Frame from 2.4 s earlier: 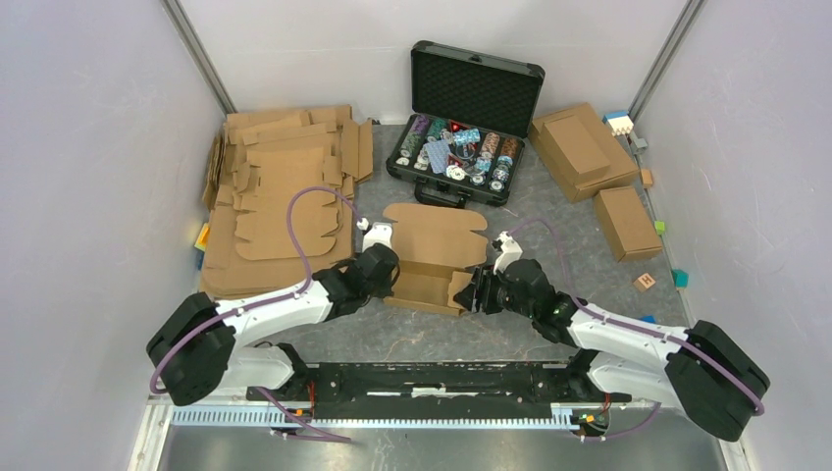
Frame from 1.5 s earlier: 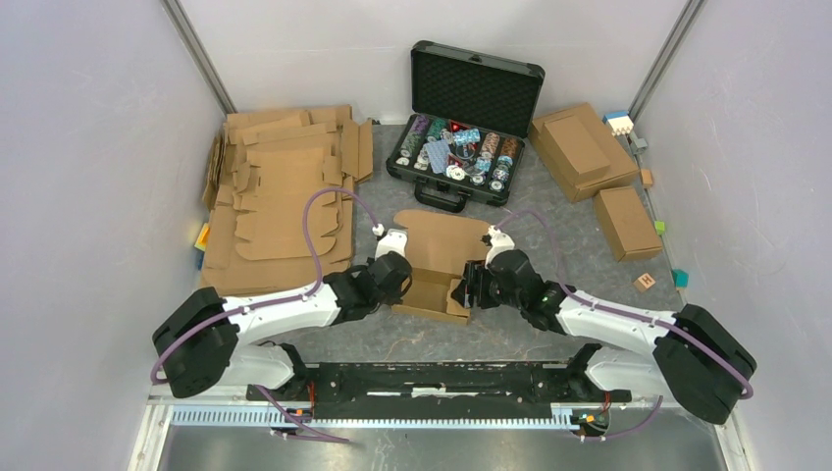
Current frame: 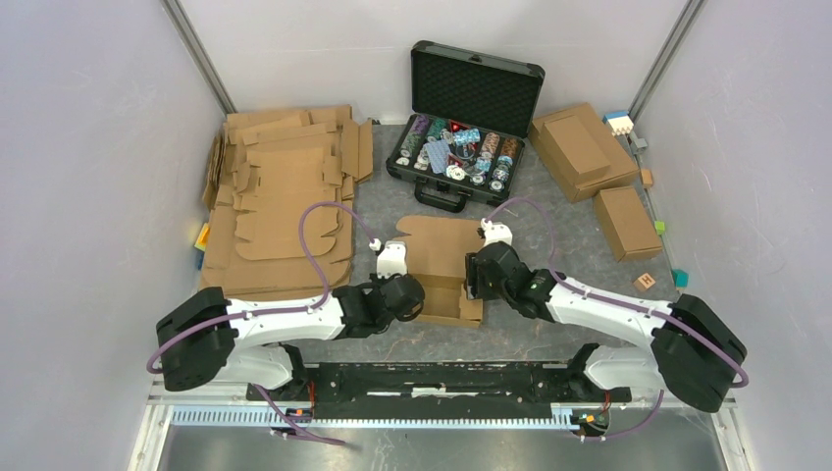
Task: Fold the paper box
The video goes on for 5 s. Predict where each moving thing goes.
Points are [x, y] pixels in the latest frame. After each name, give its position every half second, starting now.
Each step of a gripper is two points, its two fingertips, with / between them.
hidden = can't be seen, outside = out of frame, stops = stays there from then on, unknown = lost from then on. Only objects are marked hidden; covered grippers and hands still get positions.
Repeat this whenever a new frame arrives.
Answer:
robot's right gripper: [467, 284]/[486, 281] [471, 285]/[485, 285] [470, 285]/[493, 287] [470, 286]/[484, 290] [471, 285]/[491, 293] [467, 290]/[488, 293] [473, 282]/[498, 286] [473, 288]/[497, 291] [483, 284]/[501, 287] [466, 289]/[491, 290] [466, 292]/[484, 291]

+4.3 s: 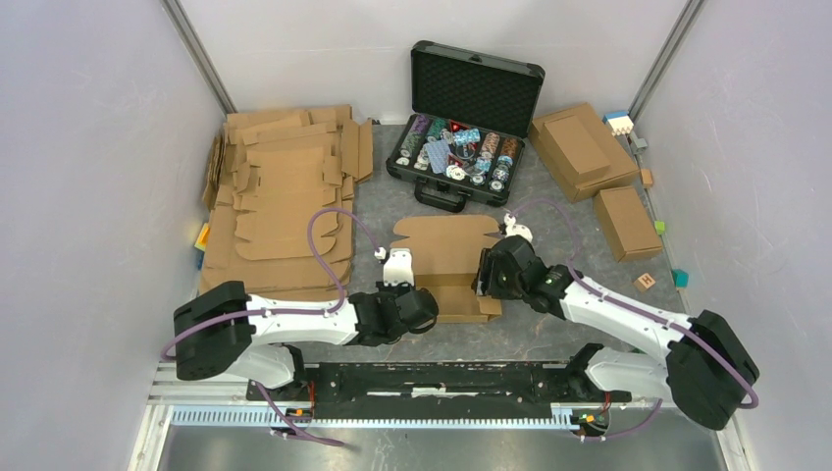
robot's left gripper: [409, 294]/[409, 294] [408, 294]/[408, 294] [409, 294]/[409, 294] [410, 295]/[410, 295] [410, 295]/[410, 295] [398, 297]/[416, 298] [403, 299]/[416, 301] [405, 301]/[419, 303] [387, 283]/[414, 282] [408, 276]/[408, 276] [410, 254]/[410, 254]
robot's right gripper: [473, 285]/[494, 286] [463, 291]/[485, 291] [472, 297]/[486, 296] [489, 291]/[496, 291] [488, 295]/[494, 294] [496, 292]/[496, 292] [490, 298]/[507, 296] [497, 305]/[497, 305] [500, 299]/[500, 299] [499, 298]/[499, 298] [467, 290]/[496, 281]

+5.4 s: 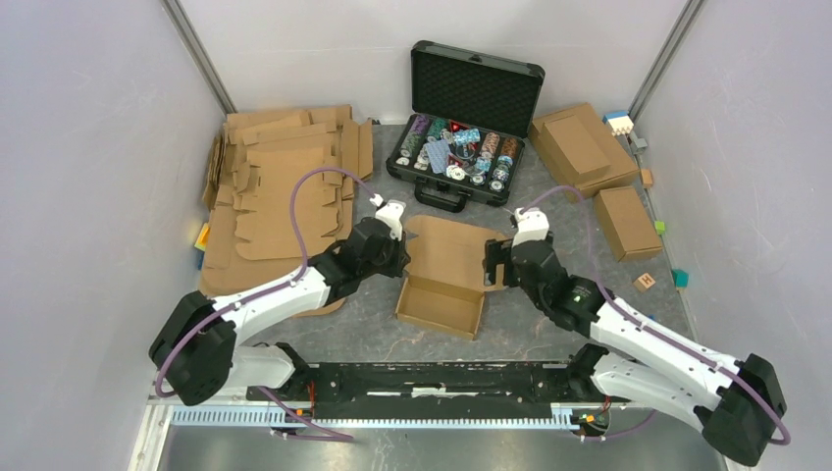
brown cardboard box: [447, 276] [446, 273] [444, 271] [442, 268] [445, 270] [447, 271] [448, 259] [452, 254] [456, 255] [456, 253] [459, 248]
robot's left gripper: [409, 257]/[409, 257] [409, 256]/[409, 256] [408, 256]/[408, 256] [404, 257]/[410, 259] [396, 249]/[405, 251] [402, 250]/[402, 250] [405, 236]/[405, 236] [410, 235]/[410, 235] [415, 239]/[416, 239] stops
robot's right gripper: [486, 260]/[522, 254] [490, 262]/[510, 258] [488, 258]/[488, 258] [482, 243]/[482, 243] [485, 246]/[485, 246] [486, 245]/[486, 245] [488, 235]/[488, 235] [493, 236]/[493, 236] stops

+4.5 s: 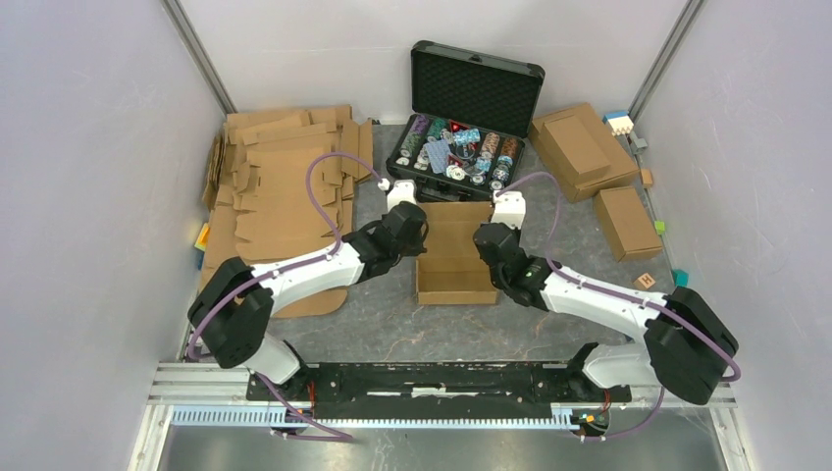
robot's left gripper: [419, 237]/[419, 237] [421, 235]/[421, 235] [423, 238]/[423, 238] [424, 241]/[424, 241] [425, 247]/[425, 247] [425, 248]/[425, 248] [423, 248]/[423, 248] [422, 247]/[426, 247] [397, 246]/[413, 245] [410, 255]/[425, 252] [415, 259]/[415, 259]
robot's right gripper: [493, 232]/[493, 232] [494, 229]/[494, 229] [494, 233]/[494, 233] [496, 234]/[496, 234] [497, 240]/[497, 240] [484, 243]/[501, 241] [477, 258]/[510, 248] [497, 268]/[531, 258] [509, 243]/[534, 242] [499, 242]/[522, 241] [501, 249]/[524, 246]

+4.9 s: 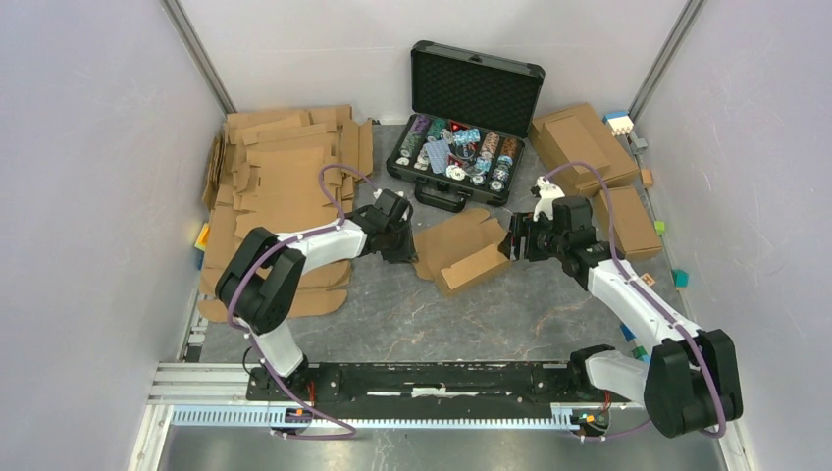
brown cardboard box: [462, 251] [459, 258] [457, 266] [456, 269] [455, 269] [459, 268] [461, 266] [461, 264] [460, 261] [458, 253] [457, 248]
robot's left gripper: [413, 260]/[417, 259] [419, 245]/[419, 245] [412, 251]/[412, 251] [411, 246]/[411, 246] [411, 246]/[411, 246] [397, 243]/[416, 249] [398, 242]/[416, 248] [402, 247]/[418, 253] [412, 249]/[412, 249] [413, 235]/[413, 235] [414, 235]/[414, 235]
robot's right gripper: [500, 247]/[524, 244] [503, 260]/[529, 254] [510, 265]/[528, 259] [510, 252]/[525, 247] [496, 250]/[499, 249] [500, 246]/[500, 246] [504, 242]/[504, 242] [504, 242]/[504, 242] [503, 241]/[503, 241] [498, 229]/[498, 229] [496, 228]/[496, 228]

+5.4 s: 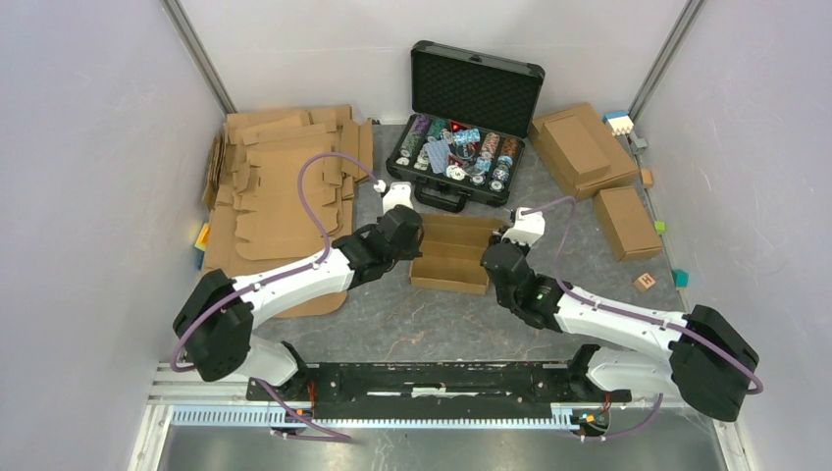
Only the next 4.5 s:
brown cardboard box: [454, 254] [458, 264] [458, 270] [458, 276] [457, 280] stops
robot's left gripper: [415, 240]/[415, 240] [416, 252]/[416, 252] [417, 264]/[417, 264] [417, 273]/[417, 273] [416, 274]/[416, 274] [416, 280]/[416, 280] [402, 293]/[407, 294] [409, 263]/[413, 264] [432, 268]/[433, 268] [436, 270]/[436, 270]
robot's right gripper: [493, 235]/[493, 235] [494, 248]/[494, 248] [497, 259]/[497, 259] [493, 281]/[509, 281] [497, 263]/[520, 259] [454, 262]/[472, 250] [449, 281]/[461, 270] [450, 297]/[463, 285] [452, 299]/[464, 288] [467, 285]/[475, 280]

